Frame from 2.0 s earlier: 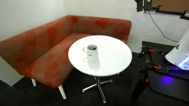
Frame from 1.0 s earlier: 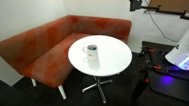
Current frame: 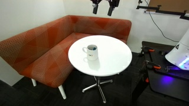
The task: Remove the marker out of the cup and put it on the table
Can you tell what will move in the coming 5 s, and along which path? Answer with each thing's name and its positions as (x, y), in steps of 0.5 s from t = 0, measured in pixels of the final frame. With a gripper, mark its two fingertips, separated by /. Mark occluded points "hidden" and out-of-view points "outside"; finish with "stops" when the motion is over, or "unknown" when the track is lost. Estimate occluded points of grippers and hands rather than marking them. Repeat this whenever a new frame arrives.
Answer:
gripper: (108, 16)/(95, 14) (106, 24)/(93, 23) (103, 29)/(90, 28) (101, 31)/(89, 30) (101, 32)/(89, 31) (99, 37)/(88, 37) (98, 38)/(87, 38) (101, 39)/(90, 39) (100, 41)/(89, 41) (99, 44)/(89, 44) (98, 45)/(92, 45)

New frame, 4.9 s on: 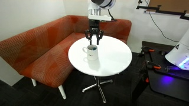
gripper: (97, 45)/(91, 45) (98, 45)/(92, 46) (97, 47)/(91, 47) (96, 47)/(91, 48) (95, 48)/(90, 48) (95, 48)/(90, 49) (95, 48)/(90, 49) (95, 49)/(90, 49) (96, 49)/(91, 49) stops

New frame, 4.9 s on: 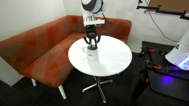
teal and white marker: (92, 53) (92, 53) (92, 52) (92, 49) (92, 43) (91, 39) (89, 35) (90, 34) (91, 37) (92, 44) (93, 50)
gripper: (96, 48)/(92, 49) (95, 49)/(93, 50) (95, 49)/(93, 49) (94, 45)/(92, 45) (94, 37)/(92, 37) (93, 33)/(91, 32) (92, 30)/(90, 29) (93, 29)/(91, 28) (94, 33)/(92, 32) (95, 36)/(92, 35) (96, 35)/(90, 31)

